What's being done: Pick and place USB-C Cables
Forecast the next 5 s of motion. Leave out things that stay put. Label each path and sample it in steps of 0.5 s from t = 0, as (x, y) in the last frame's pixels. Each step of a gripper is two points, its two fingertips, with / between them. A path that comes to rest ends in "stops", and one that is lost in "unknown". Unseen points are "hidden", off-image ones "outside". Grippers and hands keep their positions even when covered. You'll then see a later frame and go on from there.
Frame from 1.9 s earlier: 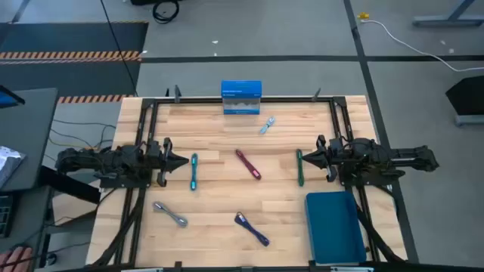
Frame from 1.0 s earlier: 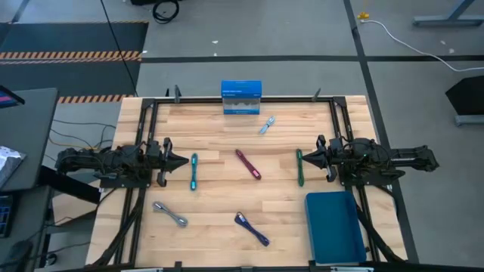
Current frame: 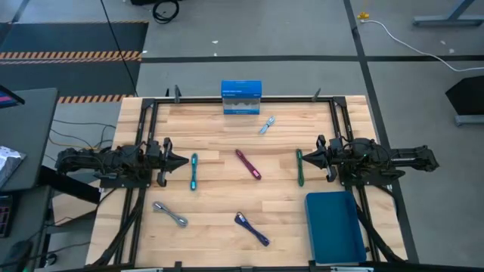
teal coiled cable: (194, 172) (194, 172) (194, 172) (194, 172) (194, 172) (194, 172) (193, 172) (193, 172) (195, 172) (214, 174) (232, 175)
robot's left gripper: (189, 160)/(188, 161) (189, 160)/(188, 161) (188, 154)/(188, 156) (186, 155)/(193, 158) (187, 157)/(198, 160) (189, 165)/(200, 168) (188, 166)/(197, 168) (188, 167)/(193, 169) (201, 169)/(202, 170) (237, 159)/(237, 159) (248, 165)/(248, 166)
robot's right gripper: (303, 158)/(302, 157) (303, 158)/(302, 157) (303, 157)/(303, 157) (308, 145)/(308, 144) (311, 135)/(311, 134) (310, 135)/(310, 134) (309, 135)/(309, 134) (308, 136)/(308, 135) (306, 139)/(306, 138) (301, 150)/(301, 149) (295, 156)/(295, 153)

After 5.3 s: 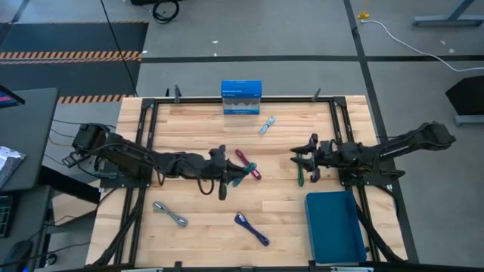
teal coiled cable: (244, 175) (242, 175) (241, 176) (240, 178) (252, 173) (276, 173) (314, 193) (332, 222) (329, 223) stops
robot's left gripper: (248, 171)/(248, 172) (246, 171)/(246, 173) (245, 173)/(245, 175) (245, 174)/(245, 176) (245, 172)/(245, 176) (242, 166)/(243, 172) (242, 169)/(243, 176) (241, 172)/(242, 179) (239, 172)/(240, 179) (240, 176)/(241, 183) (241, 172)/(242, 179)
robot's right gripper: (290, 158)/(290, 150) (266, 168)/(265, 156) (250, 178)/(250, 165) (243, 176)/(244, 164) (246, 169)/(246, 168) (273, 174)/(273, 173) (318, 193)/(318, 192) (333, 215)/(333, 215) (331, 222)/(337, 215) (309, 197)/(313, 189) (297, 172)/(303, 164)

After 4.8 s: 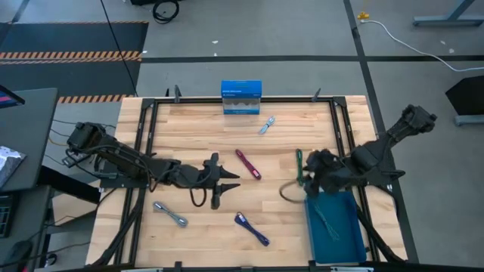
green coiled cable: (300, 167) (300, 167) (300, 167) (300, 167) (300, 167) (300, 167) (302, 166) (304, 163) (306, 160) (308, 158) (317, 169)
robot's left gripper: (240, 177)/(241, 184) (242, 170)/(243, 177) (249, 179)/(248, 186) (252, 172)/(251, 179) (252, 163)/(252, 170) (252, 160)/(253, 167) (251, 163)/(252, 170) (251, 164)/(252, 170) (251, 164)/(251, 170) (248, 159)/(250, 165) (245, 152)/(248, 158)
robot's right gripper: (297, 178)/(302, 170) (295, 165)/(302, 159) (278, 168)/(281, 159) (282, 162)/(287, 155) (294, 158)/(300, 151) (295, 161)/(301, 155) (296, 164)/(302, 157) (298, 163)/(301, 159) (300, 157)/(301, 157) (301, 156)/(301, 155) (315, 169)/(315, 169)

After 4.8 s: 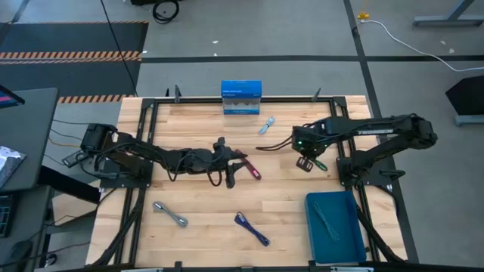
green coiled cable: (312, 158) (324, 187) (336, 212) (342, 225) (341, 228) (338, 226) stops
robot's left gripper: (247, 155)/(249, 161) (245, 152)/(248, 158) (245, 151)/(248, 157) (246, 151)/(248, 157) (247, 153)/(249, 159) (247, 153)/(249, 159) (244, 152)/(246, 158) (239, 149)/(242, 155) (228, 155)/(230, 161) (216, 153)/(219, 158) (217, 154)/(219, 160)
robot's right gripper: (304, 157)/(305, 156) (325, 186)/(326, 186) (327, 204)/(328, 204) (334, 218)/(334, 218) (334, 224)/(335, 223) (335, 226)/(338, 222) (330, 220)/(336, 211) (293, 198)/(298, 189) (267, 178)/(271, 170) (254, 174)/(258, 167) (253, 173)/(257, 166)

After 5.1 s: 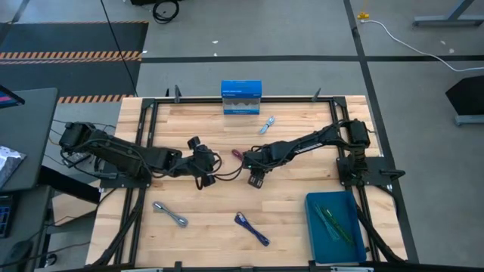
magenta coiled cable: (247, 162) (256, 162) (280, 166) (290, 181) (298, 193) (304, 202) (310, 211) (316, 218) (322, 222) (327, 225) (328, 226)
robot's left gripper: (217, 154)/(219, 160) (217, 154)/(220, 159) (219, 153)/(222, 159) (222, 153)/(224, 159) (232, 161)/(233, 167) (234, 169)/(235, 176) (233, 176)/(234, 183) (233, 177)/(234, 183) (233, 177)/(234, 183) (232, 179)/(233, 186) (231, 182)/(232, 188)
robot's right gripper: (255, 172)/(257, 167) (266, 169)/(267, 168) (291, 172)/(291, 172) (307, 191)/(307, 191) (314, 202)/(314, 201) (318, 211)/(318, 211) (321, 221)/(321, 220) (335, 229)/(335, 229) (348, 230)/(348, 229) (342, 232)/(346, 228) (339, 231)/(343, 226)

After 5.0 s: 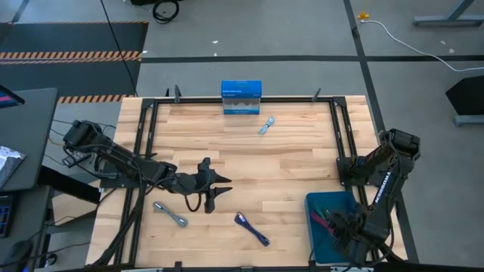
robot's left gripper: (231, 182)/(232, 188) (231, 182)/(232, 189) (232, 181)/(233, 188) (232, 180)/(233, 187) (232, 180)/(233, 187) (233, 177)/(235, 184) (237, 179)/(238, 186) (237, 180)/(238, 188) (237, 181)/(237, 188) (236, 173)/(238, 180) (237, 170)/(238, 177)
robot's right gripper: (339, 231)/(343, 226) (335, 230)/(339, 223) (336, 230)/(340, 222) (331, 228)/(335, 220) (325, 226)/(329, 218) (315, 218)/(318, 210) (304, 210)/(307, 202) (287, 183)/(290, 175) (270, 154)/(271, 146) (267, 127)/(267, 120) (265, 132)/(264, 126)

